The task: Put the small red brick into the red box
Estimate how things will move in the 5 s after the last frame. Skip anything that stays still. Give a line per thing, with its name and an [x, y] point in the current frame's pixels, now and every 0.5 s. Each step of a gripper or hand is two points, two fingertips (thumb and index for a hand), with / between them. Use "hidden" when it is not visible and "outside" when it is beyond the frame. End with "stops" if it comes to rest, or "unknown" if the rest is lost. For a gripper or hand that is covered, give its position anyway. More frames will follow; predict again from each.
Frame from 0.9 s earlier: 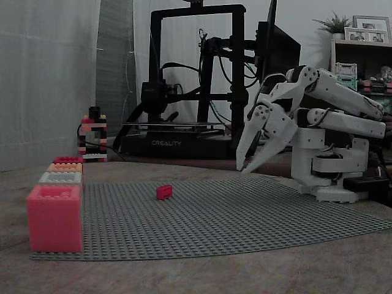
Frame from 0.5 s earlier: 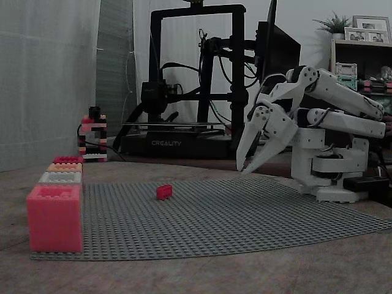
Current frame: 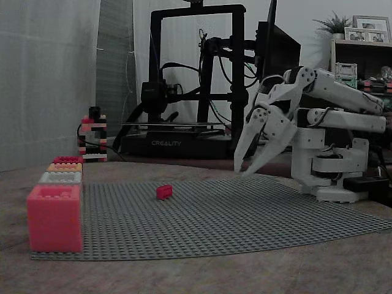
small red brick: [164, 192] [164, 192] [164, 192] [164, 192] [164, 192] [162, 190] [123, 161] [82, 142] [69, 151] hidden hidden
human hand: outside [378, 105]/[376, 101] [368, 100]/[366, 96] [363, 98]/[361, 94] [360, 98]/[359, 95] [359, 99]/[357, 95] [358, 95]/[353, 98] [355, 94]/[348, 102] [353, 95]/[346, 104] [355, 92]/[348, 101] [364, 94]/[360, 95]
gripper: [241, 176]/[239, 174] [205, 148]/[189, 139] [182, 172]/[163, 168] [172, 185]/[153, 182] [171, 194]/[153, 192] [172, 199]/[166, 198] [124, 168]/[120, 166] [73, 141]/[71, 138] [69, 153]/[66, 150] [69, 156]/[62, 147] [93, 137]/[93, 137]

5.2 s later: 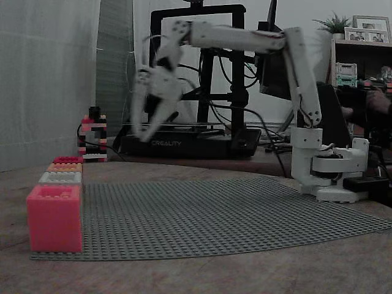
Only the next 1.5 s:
human hand: [369, 97]/[367, 92] [383, 110]/[381, 107] outside outside
gripper: [132, 139]/[132, 139] [227, 172]/[227, 172] [239, 167]/[239, 167] [240, 172]/[240, 172]

